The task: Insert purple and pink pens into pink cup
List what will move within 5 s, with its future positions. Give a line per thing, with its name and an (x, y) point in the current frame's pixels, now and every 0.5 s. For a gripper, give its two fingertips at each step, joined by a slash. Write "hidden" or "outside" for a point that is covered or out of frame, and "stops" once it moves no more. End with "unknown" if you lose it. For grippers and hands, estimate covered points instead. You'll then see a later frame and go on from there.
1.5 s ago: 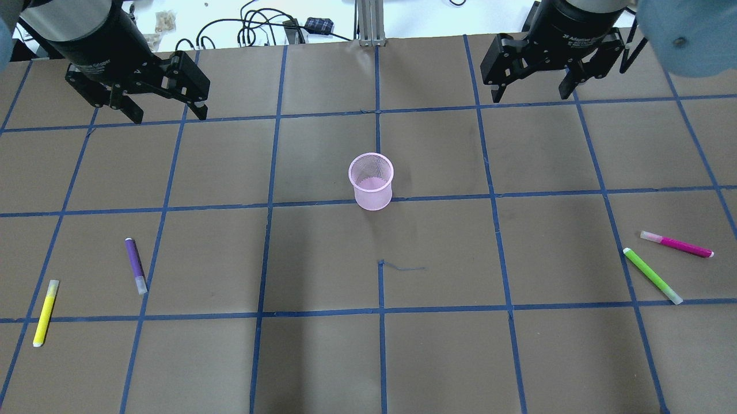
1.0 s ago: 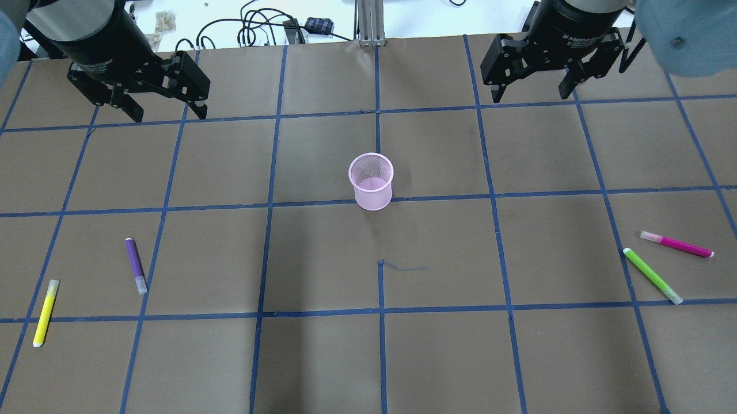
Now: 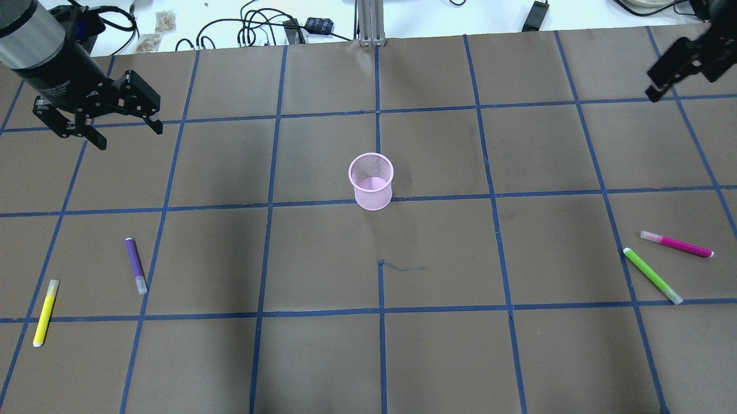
purple pen: (136, 266) (136, 266) (136, 266) (136, 266) (136, 266) (136, 266) (136, 266) (137, 266) (140, 264) (134, 255) (131, 244)
robot's left gripper: (107, 151)/(157, 135) (95, 191)/(138, 171) (102, 227)/(140, 205) (111, 247)/(147, 224) (115, 250)/(146, 230) (120, 253)/(144, 238) (121, 253)/(145, 239) (124, 252)/(143, 240) (131, 249)/(137, 245) (124, 239)/(131, 235) (120, 226)/(127, 222)
robot's right gripper: (678, 104)/(733, 83) outside outside (732, 257)/outside (725, 262)/(730, 227) (714, 269)/(716, 233) (714, 269)/(716, 235) (713, 267)/(714, 237) (710, 268)/(710, 239) (708, 259)/(708, 250) (720, 255)/(720, 247)

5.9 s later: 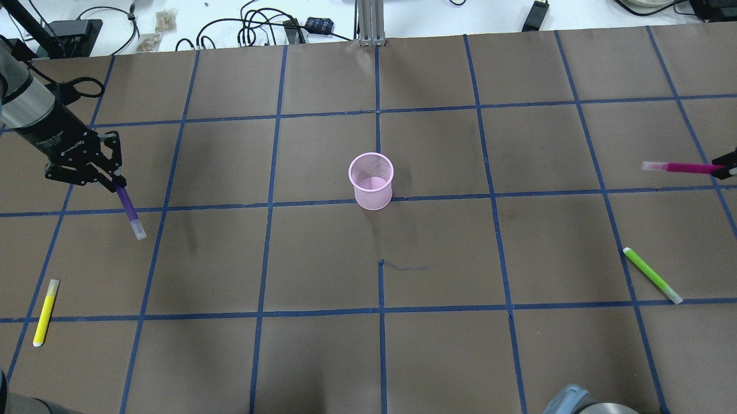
purple pen: (129, 209) (121, 202) (113, 187) (117, 185) (122, 183) (132, 175) (155, 154) (178, 134) (260, 118) (298, 121) (331, 134)
pink pen: (684, 168) (627, 155) (483, 148) (442, 160) (400, 172) (373, 181) stops
robot's left gripper: (117, 190)/(124, 186) (102, 173)/(111, 169) (100, 163)/(109, 160) (100, 161)/(109, 157) (107, 156)/(116, 152) (111, 154)/(120, 150) (112, 147)/(120, 144) (155, 106)/(164, 103) (241, 86)/(249, 81) (290, 101)/(297, 96) (312, 111)/(319, 106)
robot's right gripper: (729, 177)/(730, 168) (609, 156)/(612, 147) (505, 155)/(510, 147) (435, 151)/(439, 142) (410, 171)/(413, 163) (407, 176)/(411, 162) (405, 136)/(426, 94) (466, 94)/(508, 58) (495, 88)/(555, 74) (497, 117)/(560, 114) (495, 112)/(558, 109)

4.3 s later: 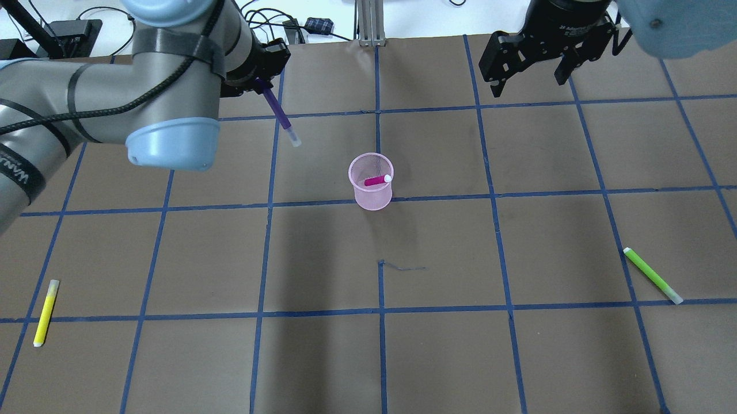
purple pen: (281, 115) (315, 128) (341, 139) (351, 147) (355, 153) (357, 158) (361, 165) (366, 172) stops
robot's left gripper: (272, 93)/(280, 88) (302, 105)/(309, 100) (321, 117)/(328, 112) (333, 126)/(339, 121) (334, 133)/(341, 128) (336, 138)/(343, 133) (338, 143)/(345, 139) (332, 149)/(356, 133) (302, 126)/(341, 105) (233, 109)/(282, 93) (172, 131)/(231, 127)
robot's right gripper: (498, 100)/(560, 92) (494, 116)/(557, 113) (494, 111)/(557, 108) (496, 112)/(559, 109) (495, 116)/(558, 113) stops

